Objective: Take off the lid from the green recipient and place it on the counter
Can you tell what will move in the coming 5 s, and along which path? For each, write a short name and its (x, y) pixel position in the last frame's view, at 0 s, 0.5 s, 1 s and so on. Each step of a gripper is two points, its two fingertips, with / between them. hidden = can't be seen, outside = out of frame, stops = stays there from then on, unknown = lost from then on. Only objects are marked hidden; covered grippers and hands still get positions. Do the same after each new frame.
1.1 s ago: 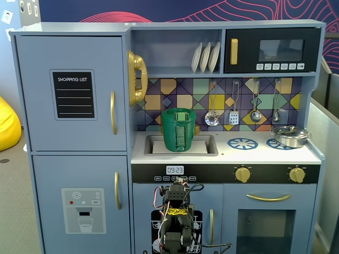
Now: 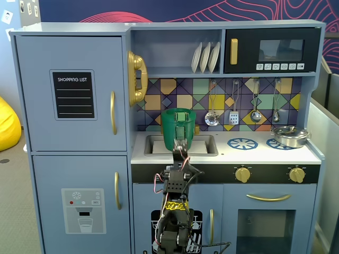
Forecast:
green plastic lid: (179, 115) (179, 115) (179, 115) (179, 115) (179, 115) (179, 115) (179, 115) (179, 115) (181, 112) (197, 108) (232, 119)
black robot gripper: (177, 151)/(183, 151) (176, 131)/(192, 131) (175, 120)/(194, 120) (175, 116)/(193, 116) (175, 114)/(191, 114) (175, 113)/(190, 113) (176, 115)/(188, 115) (176, 116)/(187, 115) (177, 113)/(188, 113) (191, 110)/(202, 110) (223, 119)/(233, 121)

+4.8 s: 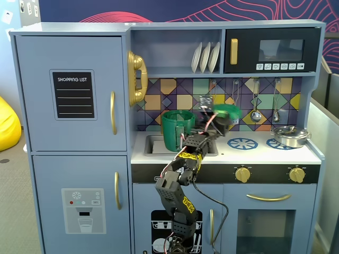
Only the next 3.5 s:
green plastic lid: (225, 112) (242, 129) (244, 146) stops
black robot gripper: (217, 113)/(227, 115) (231, 129)/(242, 131) (236, 143)/(245, 146) (234, 145)/(245, 148) (229, 144)/(242, 147) (204, 138)/(218, 141) (185, 147)/(198, 149) (178, 173)/(185, 174)

